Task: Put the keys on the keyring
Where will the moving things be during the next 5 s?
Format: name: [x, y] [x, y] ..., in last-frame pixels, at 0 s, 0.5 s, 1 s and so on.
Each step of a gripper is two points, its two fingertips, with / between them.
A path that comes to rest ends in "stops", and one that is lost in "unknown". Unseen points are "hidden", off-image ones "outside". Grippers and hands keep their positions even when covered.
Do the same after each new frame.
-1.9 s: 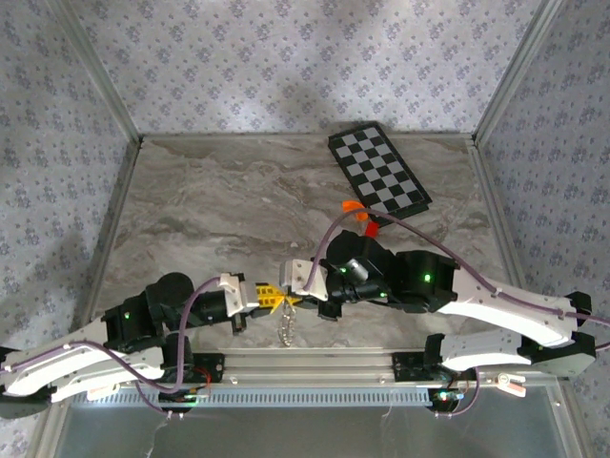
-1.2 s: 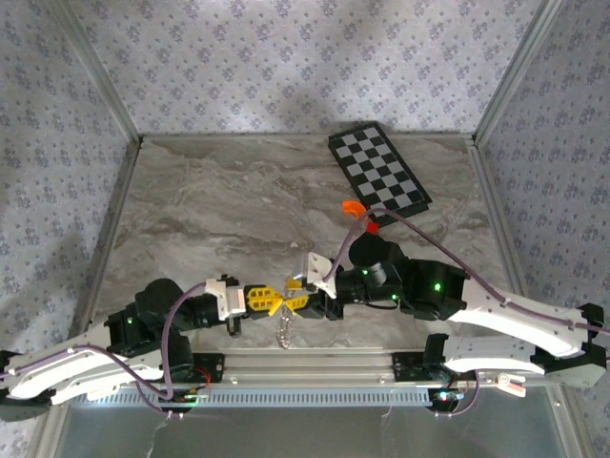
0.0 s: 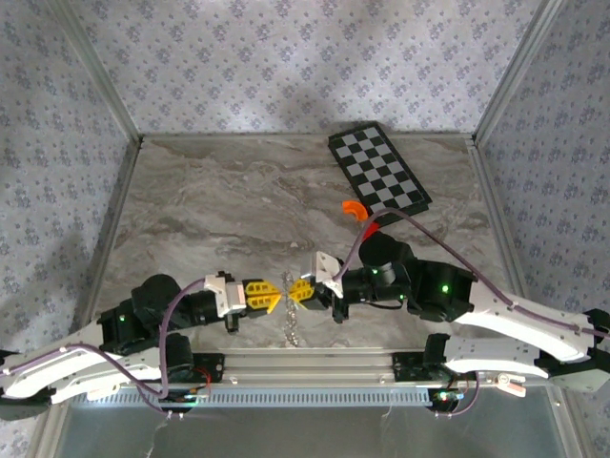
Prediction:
robot's left gripper: [279, 290]/[280, 294] [279, 286]/[281, 300] [287, 286]/[290, 300] [292, 290]/[293, 299] [293, 297]/[293, 297] [292, 294]/[292, 294] [292, 295]/[292, 295] [295, 296]/[295, 296] [295, 295]/[295, 295] [287, 286]/[289, 296] [293, 288]/[295, 302]

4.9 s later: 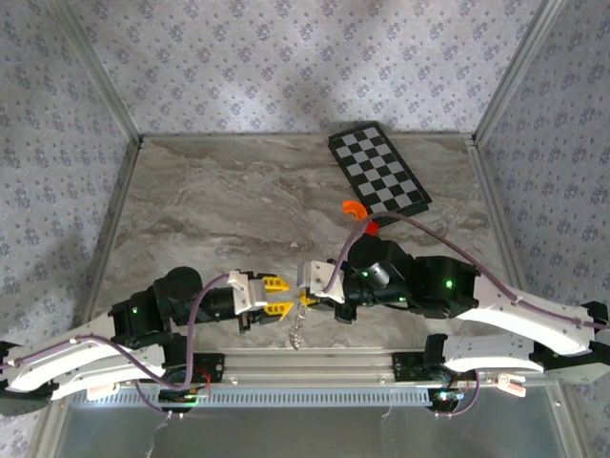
metal keyring disc with small rings: [300, 315] [296, 315] [295, 313] [293, 312] [292, 307] [292, 307] [292, 309] [290, 311] [290, 314] [288, 311] [285, 312]
robot's left gripper: [291, 288]/[294, 302] [295, 291]/[296, 297] [296, 294]/[296, 294] [293, 290]/[293, 290] [289, 290]/[289, 290] [288, 296]/[288, 296] [288, 298]/[288, 298] [287, 299]/[287, 299] [285, 300]/[285, 300] stops
robot's right gripper: [302, 297]/[302, 297] [299, 299]/[299, 298] [299, 298]/[299, 298] [296, 302]/[297, 291] [303, 306]/[304, 292] [301, 303]/[303, 286] [304, 305]/[306, 289] [298, 312]/[299, 298] [295, 310]/[295, 301] [294, 302]/[294, 302] [295, 302]/[295, 302]

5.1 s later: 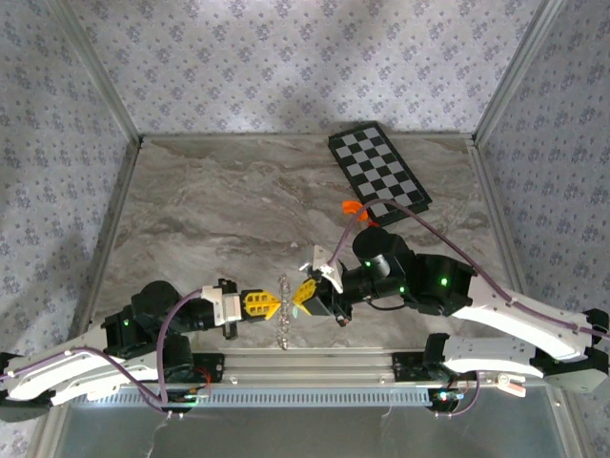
metal keyring disc with small rings: [284, 312] [285, 311] [288, 312] [287, 311] [285, 312] [286, 312] [290, 311] [302, 307] [306, 312] [303, 309] [301, 306]
robot's left gripper: [281, 301]/[281, 301] [283, 301]/[283, 301] [283, 299]/[283, 299] [284, 299]/[284, 299] [284, 300]/[284, 300] [284, 300]/[284, 300] [276, 290]/[278, 302] [275, 280]/[279, 295] [290, 276]/[294, 292] [296, 277]/[301, 292] [297, 282]/[299, 288]
robot's right gripper: [295, 301]/[295, 301] [292, 300]/[292, 300] [301, 311]/[303, 294] [293, 316]/[294, 294] [291, 308]/[292, 290] [288, 302]/[288, 299] [293, 301]/[293, 301] [303, 292]/[303, 291] stops

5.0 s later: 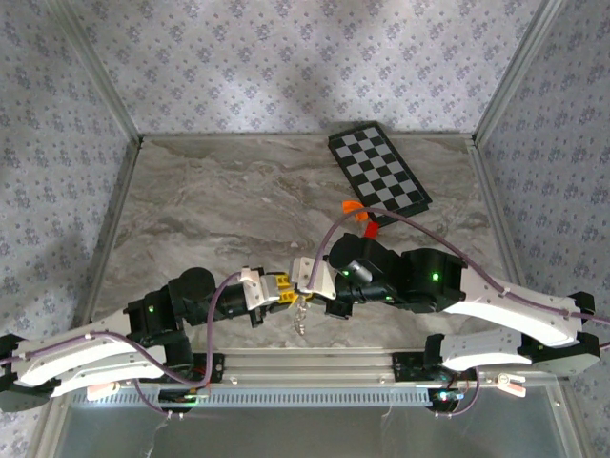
metal keyring disc with small rings: [301, 306] [299, 306] [300, 311] [299, 315] [295, 317] [298, 320] [301, 322] [292, 318] [286, 320] [287, 320] [295, 315]
robot's left gripper: [297, 282]/[299, 288] [295, 287]/[295, 287] [296, 296]/[296, 296] [297, 301]/[297, 301] [297, 305]/[297, 305] [298, 310]/[298, 310] [294, 308]/[294, 308] stops
robot's right gripper: [304, 291]/[304, 291] [301, 291]/[301, 290] [305, 300]/[306, 288] [305, 308]/[305, 303] [305, 309]/[305, 308] [302, 313]/[302, 313] [315, 320]/[315, 301] [302, 316]/[302, 296] [295, 313]/[295, 300] [294, 308]/[294, 304] [293, 306]/[293, 305]

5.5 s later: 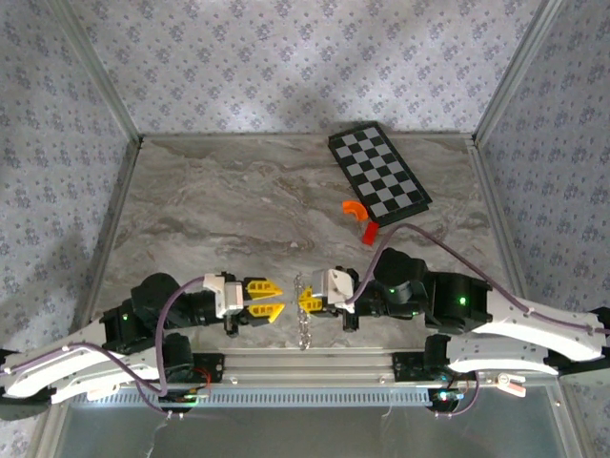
metal keyring disc with small rings: [302, 311] [305, 313] [302, 316] [303, 316] [301, 316] [298, 311] [293, 310] [289, 318] [288, 321] [286, 319] [288, 311]
robot's left gripper: [284, 291]/[286, 303] [289, 292]/[291, 303] [295, 290]/[297, 301] [296, 291]/[297, 298] [296, 295]/[296, 295] [293, 294]/[293, 294] [288, 300]/[288, 301] stops
robot's right gripper: [300, 302]/[300, 302] [303, 298]/[303, 298] [303, 300]/[303, 299] [301, 299]/[301, 299] [300, 299]/[300, 298] [297, 309]/[297, 294] [301, 309]/[302, 296] [301, 314]/[301, 302] [301, 316]/[302, 303] [299, 322]/[299, 301] [291, 321]/[291, 301]

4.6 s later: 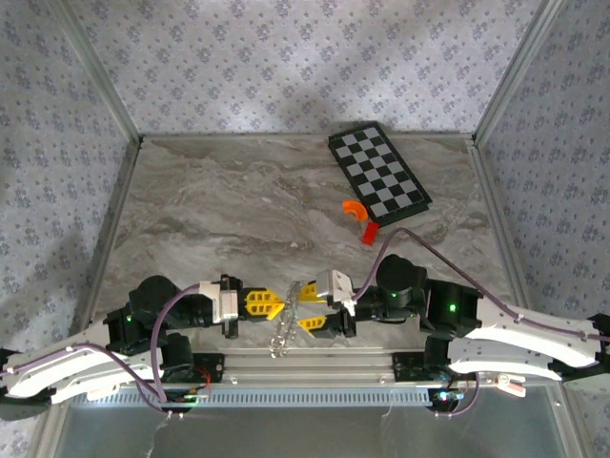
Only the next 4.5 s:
metal keyring disc with small rings: [286, 319] [288, 311] [288, 313] [289, 317] [291, 313] [293, 308] [295, 309] [297, 309] [295, 300] [308, 296]
robot's left gripper: [285, 301]/[285, 301] [285, 300]/[285, 300] [286, 300]/[286, 300] [286, 300]/[286, 301] [289, 300]/[289, 300] [290, 298]/[290, 298] [291, 295]/[291, 295] [290, 291]/[290, 291] [291, 290]/[291, 290] [283, 283]/[286, 291]
robot's right gripper: [298, 322]/[298, 301] [291, 321]/[291, 302] [290, 311]/[290, 305] [295, 301]/[295, 300] [297, 301]/[297, 301] [298, 299]/[299, 298] [301, 296]/[301, 296] [307, 290]/[307, 290] [307, 285]/[307, 284] [309, 277]/[309, 277]

